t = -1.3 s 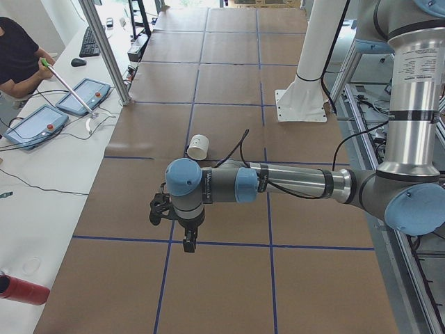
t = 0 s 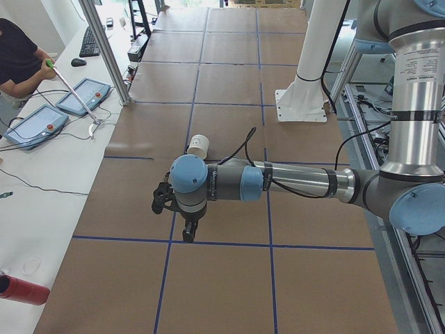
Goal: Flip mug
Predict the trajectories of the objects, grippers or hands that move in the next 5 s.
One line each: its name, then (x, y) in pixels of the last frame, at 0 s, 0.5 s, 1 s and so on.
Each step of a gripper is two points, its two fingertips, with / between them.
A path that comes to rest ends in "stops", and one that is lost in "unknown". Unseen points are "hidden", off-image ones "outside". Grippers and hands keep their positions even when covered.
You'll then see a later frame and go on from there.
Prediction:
robot's left gripper: (192, 237)/(198, 211) (189, 220)/(194, 195) (192, 202)/(192, 179) (195, 196)/(193, 175) (193, 182)/(190, 162) (190, 167)/(188, 147) (189, 158)/(188, 139) (189, 153)/(187, 135) (195, 156)/(193, 139) (198, 156)/(196, 139) (198, 153)/(197, 137)

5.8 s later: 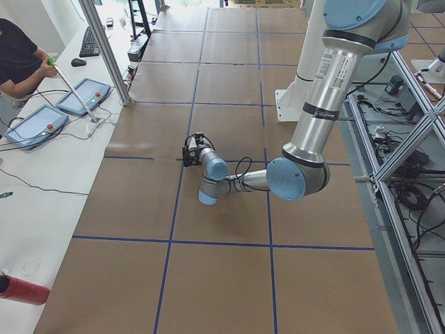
white mug with black handle: (197, 145) (196, 137) (195, 128) (194, 118) (191, 105) (194, 101) (201, 100) (205, 98) stops
robot's left gripper: (196, 147)/(195, 135) (195, 141)/(195, 138) (194, 127)/(194, 126) (188, 111)/(188, 109) (186, 98)/(186, 96) (195, 94)/(195, 93) (202, 94)/(202, 93) (203, 94)/(203, 94) stops

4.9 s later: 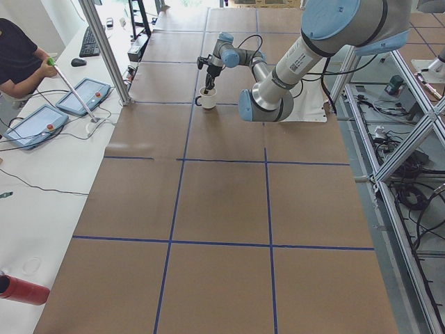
robot's left gripper: (206, 95)/(205, 94) (206, 94)/(206, 93) (206, 95)/(206, 89) (201, 86)/(201, 77) (190, 94)/(192, 84) (176, 129)/(184, 116) (183, 196)/(193, 177) (188, 245)/(197, 220) (188, 252)/(196, 225) (187, 247)/(196, 221) (192, 245)/(199, 220)

